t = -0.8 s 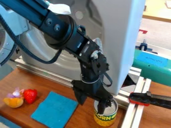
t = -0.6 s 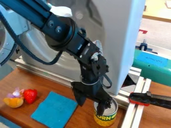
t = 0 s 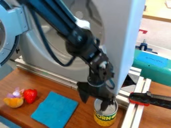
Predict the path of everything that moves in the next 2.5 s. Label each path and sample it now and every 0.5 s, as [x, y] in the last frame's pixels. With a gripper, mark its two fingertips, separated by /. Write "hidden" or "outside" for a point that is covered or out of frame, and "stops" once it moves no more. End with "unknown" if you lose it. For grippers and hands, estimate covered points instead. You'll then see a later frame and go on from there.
yellow corn can: [106, 112] [106, 111] [94, 121] [90, 127] stops
black robot gripper: [85, 103]/[103, 111] [90, 103]/[107, 112] [77, 117]/[94, 123] [71, 127]/[90, 127] [70, 100]/[88, 109] [54, 93]/[72, 101]

